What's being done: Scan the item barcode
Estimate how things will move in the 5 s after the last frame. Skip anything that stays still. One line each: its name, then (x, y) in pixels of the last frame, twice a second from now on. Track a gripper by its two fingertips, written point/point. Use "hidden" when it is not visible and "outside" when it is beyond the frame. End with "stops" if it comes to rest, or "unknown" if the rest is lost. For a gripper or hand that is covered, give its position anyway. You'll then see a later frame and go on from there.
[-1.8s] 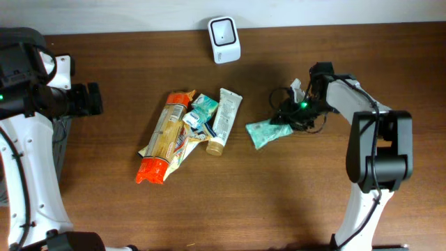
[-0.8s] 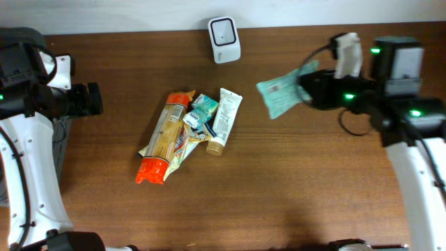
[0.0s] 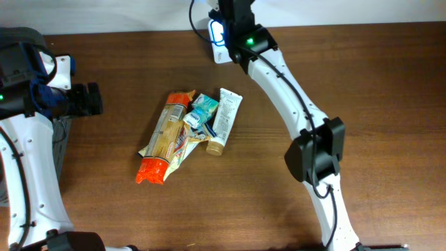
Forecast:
teal wipes pouch: hidden hidden hidden (270, 65) (336, 105) (350, 116) (363, 118) stops
white tube with gold cap: (224, 121) (224, 121) (224, 121) (224, 121) (224, 121) (224, 121) (224, 121) (225, 121) (232, 124) (269, 127) (277, 124)
robot's right gripper: outside outside (221, 14)/(221, 13) (283, 45)/(283, 45) (347, 93)/(348, 93) (367, 105)/(367, 105) (326, 83)/(353, 94) (214, 111)/(238, 105) (223, 121)/(236, 120) (258, 116)/(274, 111) (248, 149)/(267, 144)

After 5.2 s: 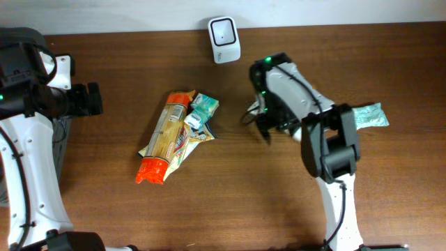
white tube with gold cap: (280, 123) (282, 121) (291, 137) (293, 141) (284, 142) (274, 143) (270, 143) (267, 128) (271, 91) (258, 50) (244, 35)
robot's right gripper: (271, 143)/(291, 136) (258, 94)/(264, 95) (265, 142)/(275, 142) (318, 102)/(336, 107) (299, 126)/(315, 129) (275, 120)/(294, 117) (269, 156)/(279, 151) (261, 142)/(261, 142) (269, 105)/(269, 104) (240, 40)/(240, 39) (242, 31)/(242, 30)

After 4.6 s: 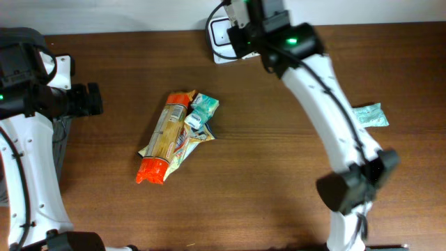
teal wipes pouch: (363, 118) (363, 118) (363, 118) (363, 118) (363, 118) hidden hidden (378, 124) stops
white tube with gold cap: (251, 38) (241, 34) (237, 37) (267, 64) (314, 100) (346, 122) (354, 125) stops
small teal tissue pack: (205, 106) (205, 106) (205, 106) (205, 106) (205, 106) (205, 106) (205, 106) (213, 109) (234, 115) (245, 114) (253, 90)
small teal tissue pack: (197, 117) (197, 117) (197, 117) (197, 117) (197, 117) (197, 117) (197, 117) (199, 116) (203, 113) stops
robot's right gripper: (238, 27)/(239, 26) (242, 34)/(242, 34) (245, 41)/(245, 41) (247, 54)/(248, 54) (332, 120)/(332, 120) (305, 104)/(338, 108) (214, 92)/(233, 93) (208, 104)/(214, 104) (242, 112)/(242, 112) (260, 111)/(260, 111) (262, 85)/(262, 86)

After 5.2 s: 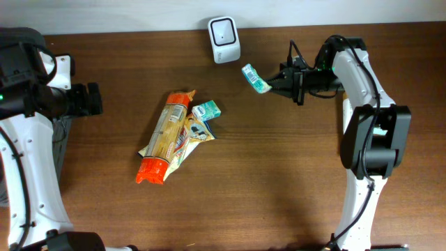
small teal tissue pack: (256, 79) (245, 111) hidden hidden hidden (229, 42) (327, 100) (319, 124) (316, 133) stops
small teal tissue pack: (206, 112) (206, 112) (206, 112) (206, 112) (206, 112) (206, 112) (206, 112) (206, 112) (207, 112) (221, 123) (225, 126)
robot's right gripper: (262, 84)/(262, 85) (253, 107)/(253, 107) outside (228, 16)/(228, 16) (229, 20)/(229, 20) (244, 40)/(244, 40) (336, 96)/(336, 96) (326, 107)/(346, 113) (209, 90)/(226, 84) (213, 114)/(223, 111) (231, 112)/(247, 106)

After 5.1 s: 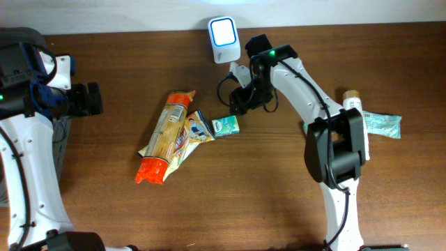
small teal tissue pack: (225, 126) (225, 126) (234, 121) (236, 122) (235, 123) (233, 127) (238, 121) (235, 87) (242, 75) (236, 83) hidden
robot's right gripper: (231, 113)/(244, 107) (227, 122)/(235, 116) (245, 112)/(245, 112) (240, 113)/(254, 99) (238, 123)/(243, 114) (237, 129)/(240, 126) (242, 137)/(242, 137) (240, 89)/(240, 89) (250, 82)/(250, 82) (248, 76)/(248, 76) (238, 28)/(238, 28)

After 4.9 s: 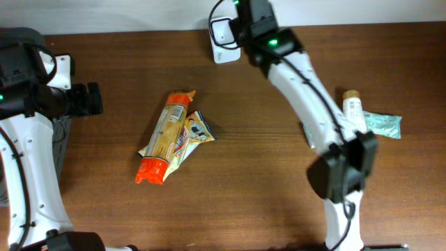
yellow printed snack bag: (178, 144) (178, 144) (178, 144) (178, 144) (178, 144) (178, 144) (178, 144) (178, 144) (186, 141) (233, 129) (258, 138)
orange spaghetti pack: (165, 137) (165, 137) (165, 137) (165, 137) (165, 137) (165, 137) (165, 137) (165, 137) (171, 136) (196, 130) (199, 130)
robot's right gripper: (246, 16)/(247, 15) (231, 34)/(231, 34) (233, 39)/(233, 38) (234, 32)/(234, 32) (243, 37)/(243, 37) (333, 123)/(333, 123) (273, 92)/(303, 96) (193, 136)/(210, 128) (204, 143)/(204, 143) (242, 108)/(242, 108) (273, 114)/(273, 114)

